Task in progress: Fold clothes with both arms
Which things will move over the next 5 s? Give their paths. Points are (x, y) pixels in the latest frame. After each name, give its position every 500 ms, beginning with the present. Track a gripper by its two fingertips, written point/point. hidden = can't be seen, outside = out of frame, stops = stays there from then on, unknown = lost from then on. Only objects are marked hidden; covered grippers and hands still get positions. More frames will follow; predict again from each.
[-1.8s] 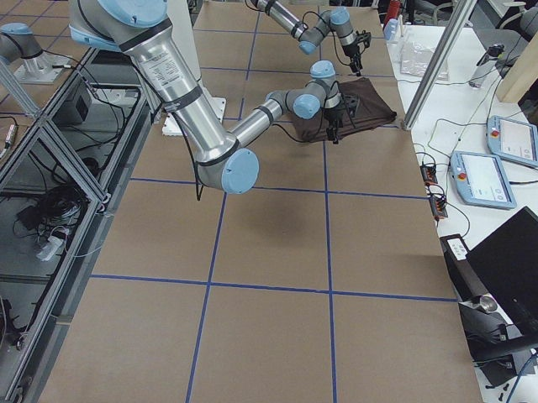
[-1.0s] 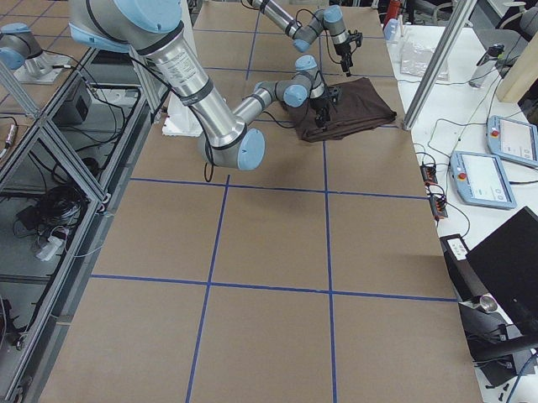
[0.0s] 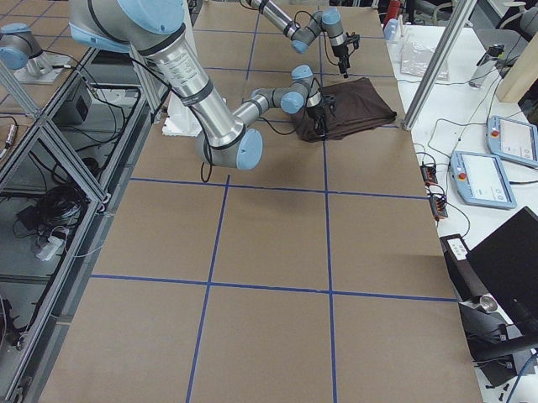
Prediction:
dark brown garment: (342, 110) (342, 110) (341, 110) (339, 111) (337, 112) (321, 121) (310, 129) stops
robot's right gripper: (326, 133)/(325, 139) (326, 135)/(325, 141) (327, 137)/(326, 138) (327, 135)/(327, 135) (321, 134)/(321, 134) (293, 142)/(293, 142) (280, 148)/(280, 150) (273, 134)/(273, 145) (262, 134)/(265, 145) (263, 142)/(264, 144) (264, 143)/(264, 143)

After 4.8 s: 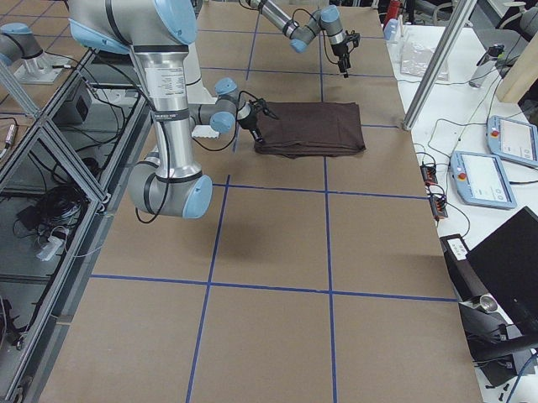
robot's left gripper: (348, 70)/(346, 79) (348, 70)/(346, 79) (348, 71)/(345, 80) (347, 72)/(345, 81) (346, 73)/(343, 81) (321, 87)/(320, 92) (281, 99)/(282, 101) (265, 104)/(267, 107) (260, 107)/(263, 109) (258, 108)/(260, 110) (257, 110)/(259, 111)
robot's right gripper: (263, 142)/(264, 144) (265, 143)/(265, 143) (264, 149)/(264, 149) (261, 153)/(261, 154) (267, 136)/(267, 150) (281, 126)/(281, 145) (286, 126)/(285, 145) stops

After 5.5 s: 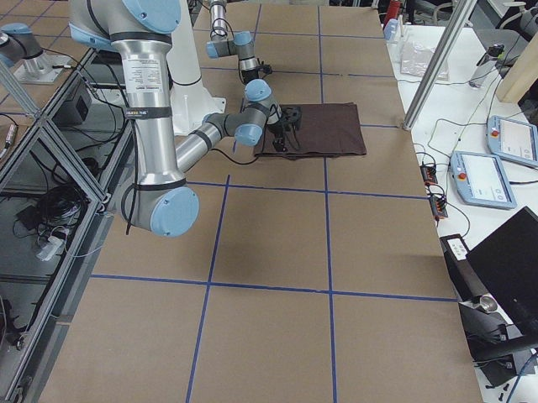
robot's right gripper: (288, 132)/(286, 151) (291, 135)/(286, 151) (287, 137)/(281, 149) (281, 142)/(276, 154) (278, 144)/(274, 155) (278, 145)/(274, 155) (278, 146)/(274, 155) stops

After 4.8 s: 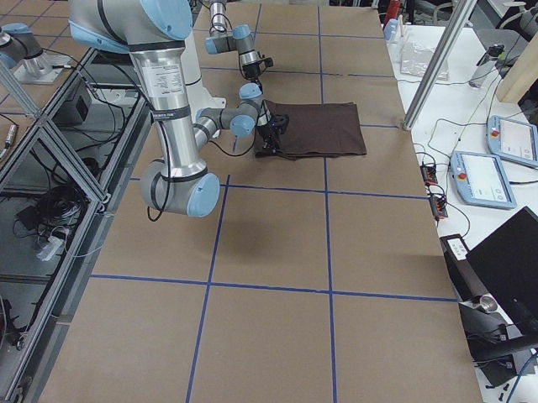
dark brown garment: (309, 130) (309, 129) (303, 124) (296, 118) (279, 118) (280, 121) (288, 125) (292, 127) stops
robot's left gripper: (261, 105)/(262, 105) (262, 105)/(262, 105) (261, 99)/(261, 99) (253, 78)/(253, 78) (247, 63)/(247, 63) (262, 74)/(262, 75) (285, 85)/(285, 86) (295, 95)/(296, 95) (297, 98)/(297, 100) (297, 85)/(295, 93) (298, 82)/(295, 90)
robot's right gripper: (278, 149)/(276, 155) (277, 150)/(277, 151) (276, 141)/(276, 142) (269, 126)/(269, 126) (255, 115)/(255, 115) (270, 124)/(269, 125) (290, 135)/(289, 136) (294, 139)/(294, 140) (297, 137)/(295, 142) (296, 117)/(292, 131) (283, 115)/(281, 127)

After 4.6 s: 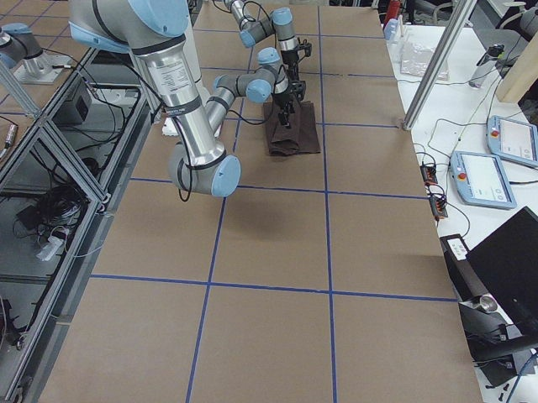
robot's left gripper: (297, 83)/(295, 91) (298, 82)/(295, 90) (298, 82)/(295, 90) (298, 82)/(295, 90) (298, 82)/(295, 90) (298, 82)/(296, 89) (298, 82)/(296, 89) (298, 81)/(296, 89) (298, 82)/(296, 89) (292, 90)/(293, 96) (291, 98)/(292, 101)
robot's right gripper: (292, 114)/(289, 128) (282, 116)/(281, 128) (280, 122)/(279, 131) (278, 123)/(277, 133) (278, 120)/(277, 130) (277, 123)/(277, 133) (282, 125)/(281, 135) (299, 128)/(299, 137) (323, 125)/(324, 134) (329, 119)/(330, 130) (329, 118)/(331, 129)

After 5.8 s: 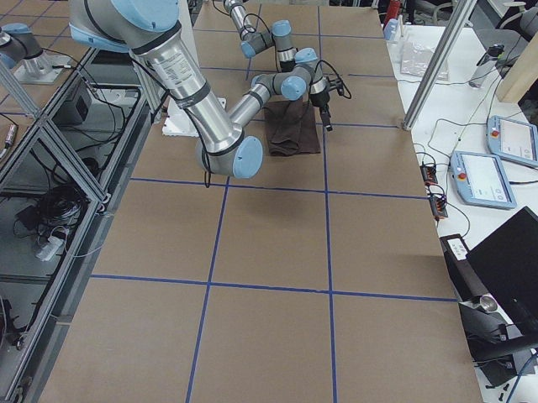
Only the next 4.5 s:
robot's left gripper: (295, 100)/(295, 100) (308, 104)/(308, 104) (313, 102)/(314, 103) (316, 83)/(317, 90) (316, 79)/(316, 85) stops
robot's right gripper: (329, 119)/(330, 131) (327, 120)/(329, 132) (324, 115)/(325, 127) (308, 109)/(309, 121) (289, 117)/(291, 125) (283, 123)/(286, 128) (281, 127)/(285, 131) (281, 130)/(284, 133) (294, 134)/(294, 134) (314, 137)/(314, 137)

